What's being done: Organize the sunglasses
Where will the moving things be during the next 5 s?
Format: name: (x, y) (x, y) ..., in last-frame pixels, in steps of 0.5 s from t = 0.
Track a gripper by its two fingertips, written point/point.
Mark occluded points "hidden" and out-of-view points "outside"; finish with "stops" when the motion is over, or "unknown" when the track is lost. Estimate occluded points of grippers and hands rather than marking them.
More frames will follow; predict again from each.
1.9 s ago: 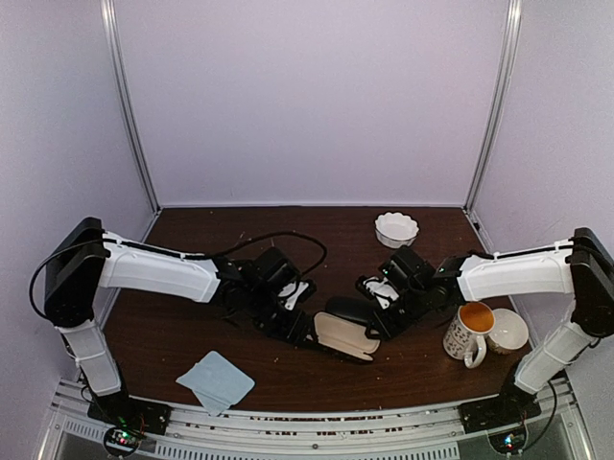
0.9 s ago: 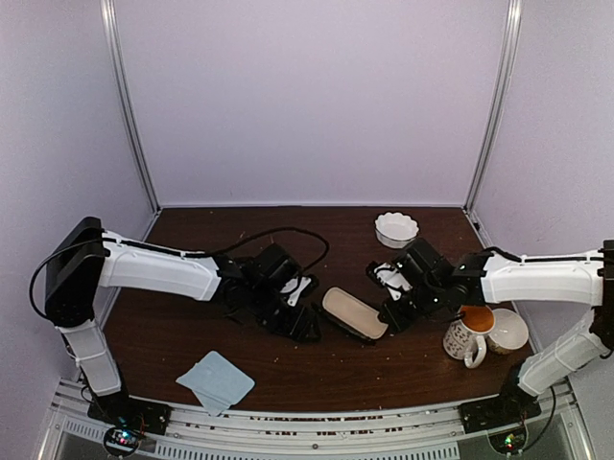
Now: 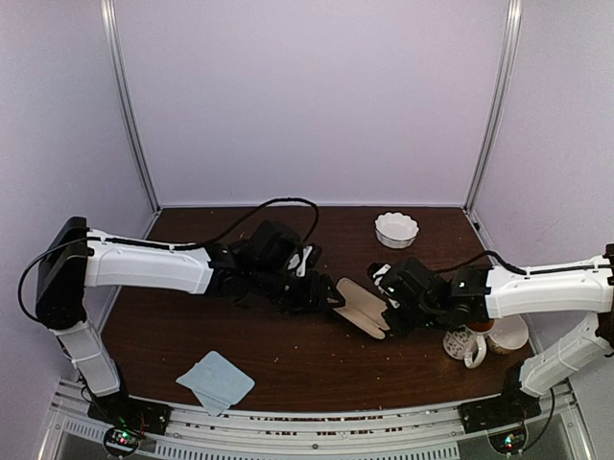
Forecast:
glasses case with tan lining: (361, 309) (362, 310) (358, 307) (354, 305) (353, 326) stops
robot's left gripper: (325, 309)/(344, 304) (327, 314)/(345, 307) (321, 313)/(336, 308) (322, 309)/(327, 306) (325, 322)/(329, 320) (331, 328)/(333, 327) (328, 331)/(331, 328) (326, 329)/(337, 319) (313, 331)/(330, 315) (292, 332)/(312, 318) (256, 312)/(280, 303)
robot's right gripper: (391, 308)/(393, 306) (392, 306)/(394, 305) (387, 304)/(389, 303) (387, 302)/(388, 300) (372, 319)/(385, 306) (364, 321)/(382, 306) (366, 335)/(373, 329) (355, 353)/(361, 347) (351, 343)/(358, 336) (351, 334)/(359, 327) (360, 305)/(372, 296)

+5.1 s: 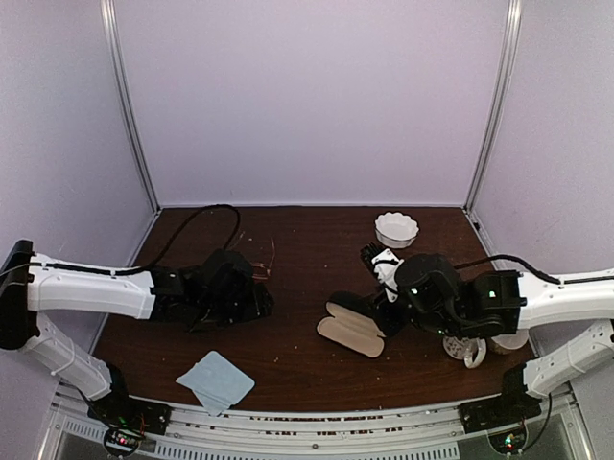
light blue cleaning cloth: (216, 382) (216, 382) (216, 382) (216, 382) (216, 382) (216, 382) (224, 375) (242, 356) (260, 335) (263, 328) (263, 328)
robot's left gripper: (247, 308)/(272, 301) (214, 327)/(241, 329) (232, 357)/(253, 364) (250, 373)/(265, 379) (246, 380)/(257, 385) (247, 380)/(250, 382) (255, 365)/(255, 365) (280, 337)/(280, 337) (284, 314)/(284, 314) (281, 302)/(291, 303) (248, 286)/(271, 289)
robot's right gripper: (360, 301)/(376, 290) (352, 292)/(373, 278) (351, 297)/(372, 283) (354, 302)/(376, 288) (355, 303)/(376, 289) (354, 306)/(375, 291) (352, 309)/(373, 294) (351, 310)/(371, 295) (350, 311)/(370, 294) (344, 304)/(369, 284) (333, 298)/(370, 269)

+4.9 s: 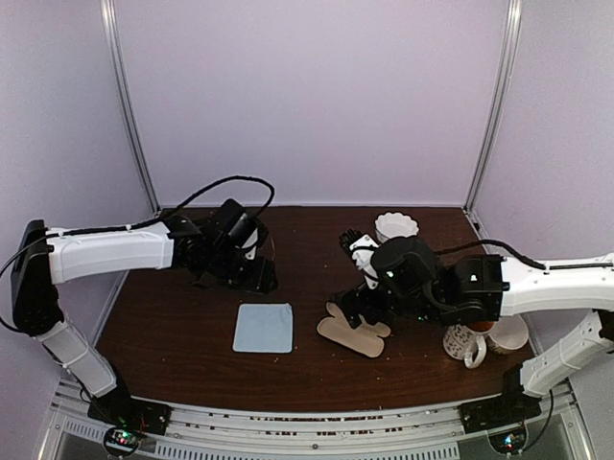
robot's left gripper: (254, 283)/(277, 285) (209, 330)/(231, 334) (204, 353)/(222, 357) (225, 349)/(239, 351) (235, 347)/(244, 348) (239, 348)/(239, 348) (243, 344)/(243, 344) (249, 341)/(249, 341) stops
robot's right gripper: (334, 297)/(372, 268) (324, 303)/(360, 273) (313, 318)/(339, 285) (309, 324)/(334, 293) (307, 328)/(331, 297) (303, 336)/(322, 304) (305, 361)/(310, 322) (294, 359)/(293, 333) (289, 360)/(287, 342) (288, 350)/(286, 338) (289, 344)/(289, 339)

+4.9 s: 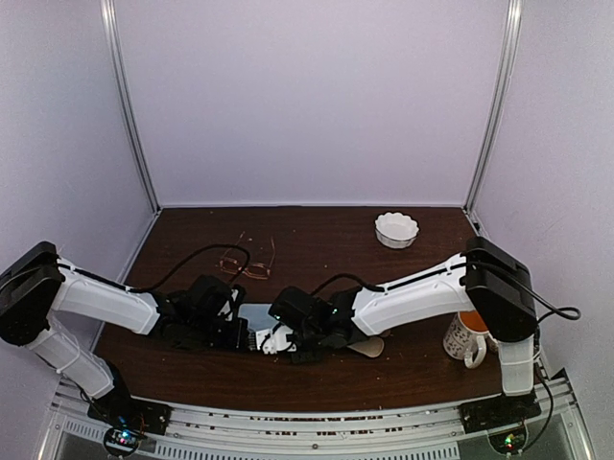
light blue cleaning cloth: (264, 328) (265, 328) (274, 335) (282, 350) (288, 361) (288, 361) (289, 361) (289, 361) (286, 362) (283, 366) (283, 366)
robot's left gripper: (251, 339)/(251, 339) (251, 339)/(251, 339) (238, 350)/(238, 350) (232, 365)/(232, 365) (234, 369)/(238, 370) (250, 369)/(262, 371) (261, 371)/(271, 371) (258, 371)/(264, 371) (257, 375)/(257, 375) (252, 376)/(252, 376) (251, 376)/(251, 376)
robot's right gripper: (289, 345)/(288, 337) (288, 345)/(288, 344) (296, 355)/(296, 355) (303, 376)/(303, 375) (307, 386)/(307, 386) (307, 385)/(307, 385) (307, 385)/(307, 385) (307, 385)/(307, 385) (307, 385)/(307, 385) (305, 391)/(305, 391) (301, 387)/(301, 387)

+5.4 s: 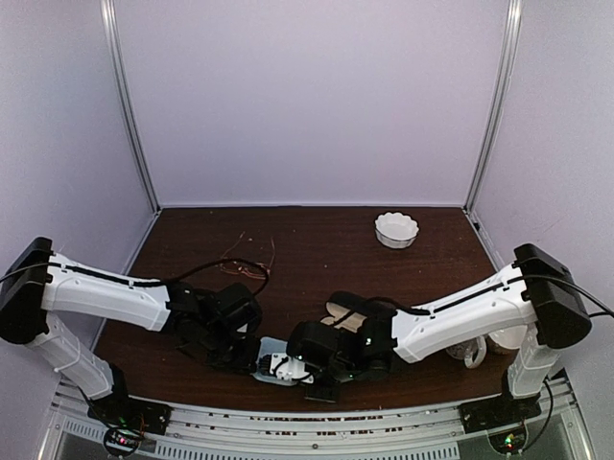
robot's left gripper: (254, 369)/(254, 369) (256, 363)/(256, 363) (257, 360)/(257, 360) (259, 360)/(259, 360) (257, 358)/(258, 358) (250, 357)/(262, 358) (245, 344)/(263, 347) (235, 351)/(253, 359) (239, 355)/(255, 363) (242, 352)/(257, 360) (245, 348)/(259, 355)
robot's right gripper: (300, 380)/(300, 379) (304, 372)/(304, 372) (305, 369)/(305, 369) (307, 366)/(307, 366) (307, 363)/(307, 363) (306, 365)/(307, 363) (304, 365)/(307, 355) (302, 361)/(307, 347) (301, 361)/(306, 346) (308, 365)/(313, 350) (309, 364)/(315, 349)

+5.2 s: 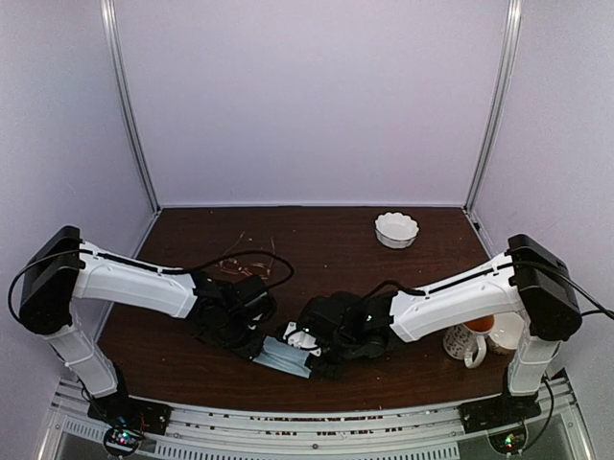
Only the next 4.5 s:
robot's left gripper: (245, 346)/(259, 353) (248, 342)/(262, 348) (246, 338)/(260, 343) (240, 350)/(254, 355) (246, 357)/(259, 361) (253, 359)/(261, 361) (257, 360)/(259, 361) stops
robot's right gripper: (310, 365)/(316, 350) (312, 363)/(318, 348) (313, 357)/(321, 340) (311, 359)/(317, 344) (308, 377)/(310, 364) (307, 375)/(309, 363) (306, 379)/(308, 367) (306, 378)/(307, 370) (310, 376)/(311, 366) (306, 379)/(307, 371)

